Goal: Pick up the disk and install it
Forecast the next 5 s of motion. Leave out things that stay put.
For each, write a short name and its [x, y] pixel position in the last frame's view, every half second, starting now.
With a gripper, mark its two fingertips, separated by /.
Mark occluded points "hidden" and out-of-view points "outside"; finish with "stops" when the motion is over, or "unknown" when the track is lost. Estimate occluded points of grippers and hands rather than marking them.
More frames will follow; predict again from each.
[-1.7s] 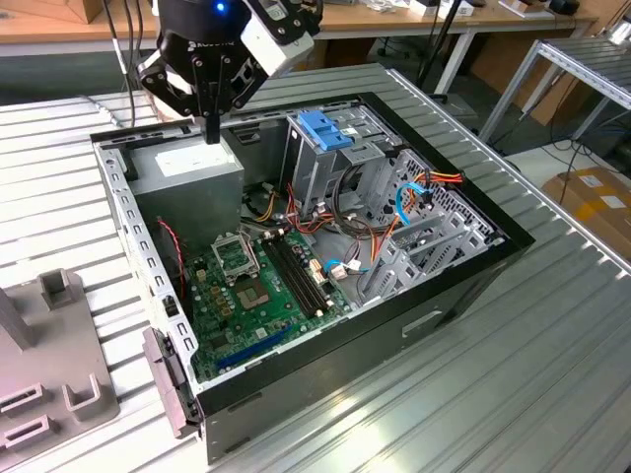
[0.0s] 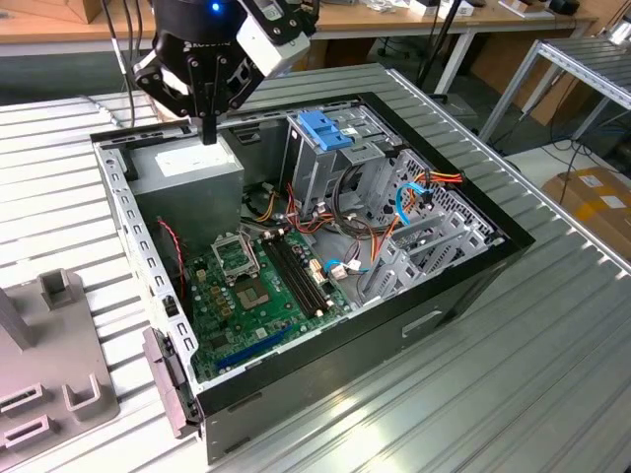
gripper: [209, 143]/[208, 143] [207, 143]/[207, 144] [206, 144]/[206, 144] [206, 144]/[205, 144] [205, 144]/[204, 144] [204, 144]/[203, 144] [204, 144]/[203, 144] [203, 144]/[203, 144] [199, 145]/[199, 145] [194, 146]/[193, 147] [190, 147]/[190, 147]

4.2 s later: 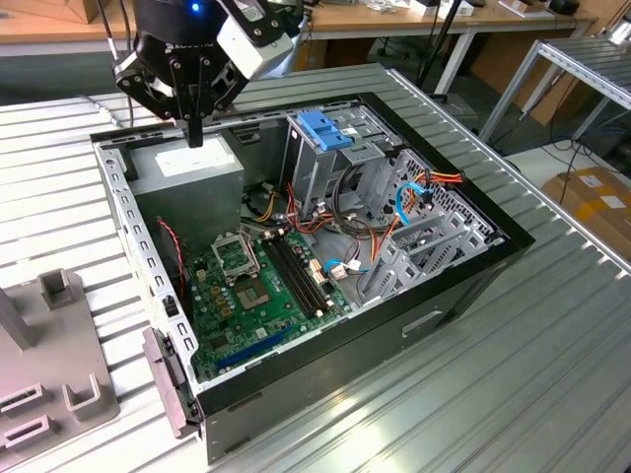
gripper: [198, 146]/[197, 146] [192, 147]/[192, 147] [189, 148]/[188, 148] [186, 148]/[185, 148] [184, 148]/[184, 149] [183, 149]/[183, 149] [181, 149]/[180, 149] [174, 151]/[174, 151] [165, 153]/[165, 153] [158, 154]/[157, 154] [152, 155]/[151, 156]

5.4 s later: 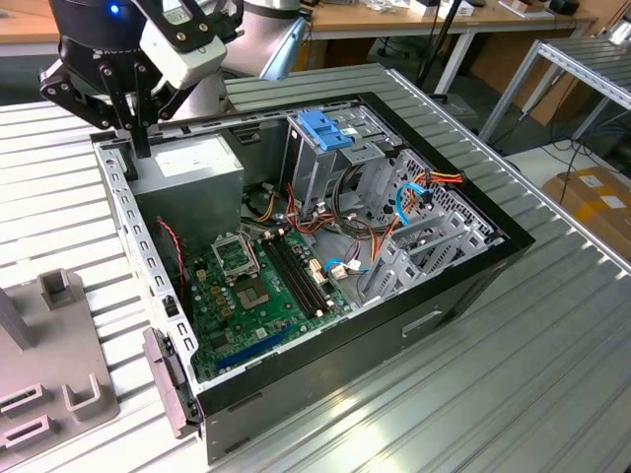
gripper: [145, 157]/[145, 157] [136, 159]/[135, 159] [125, 162]/[124, 162] [124, 162]/[123, 162] [122, 162]/[122, 162] [121, 162]/[120, 162] [119, 163]/[119, 163] [118, 163]/[118, 163] [116, 163]/[115, 163] stops

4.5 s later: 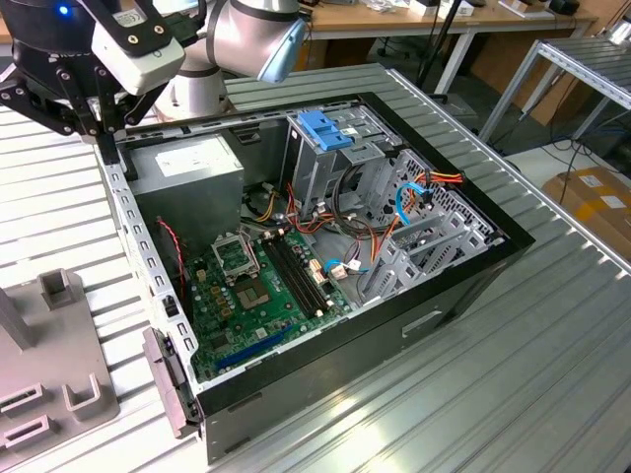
gripper: [114, 164]/[113, 164] [111, 164]/[111, 165] [108, 165]/[107, 165] [104, 166]/[104, 166] [101, 167]/[100, 167] [99, 167]/[98, 167] [96, 168]/[95, 168] [91, 169]/[90, 169] [81, 171]/[80, 171] [68, 174]/[67, 174] [65, 175]/[65, 175]

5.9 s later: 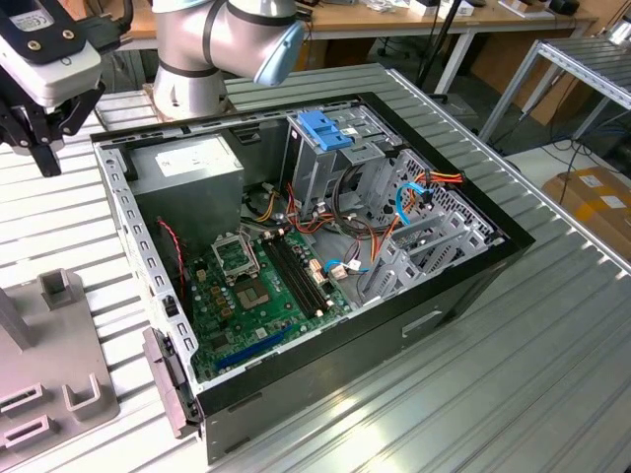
gripper: [57, 176]/[56, 177] [51, 178]/[50, 178] [51, 178]/[50, 178] [49, 178]/[49, 178] [44, 179]/[43, 179] [39, 180]/[38, 181] [38, 181]/[37, 181] [38, 181]/[37, 181] [34, 181]/[33, 182] [28, 183]/[28, 183] [28, 183]/[27, 183]

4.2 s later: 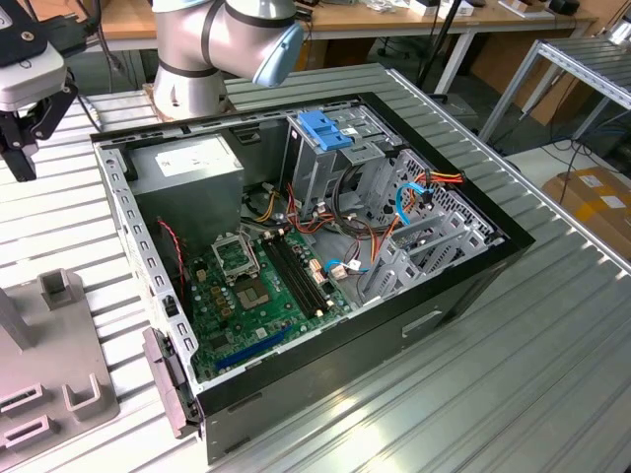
gripper: [31, 182]/[30, 182] [28, 183]/[27, 183] [26, 183]/[25, 183] outside outside outside outside outside outside outside outside

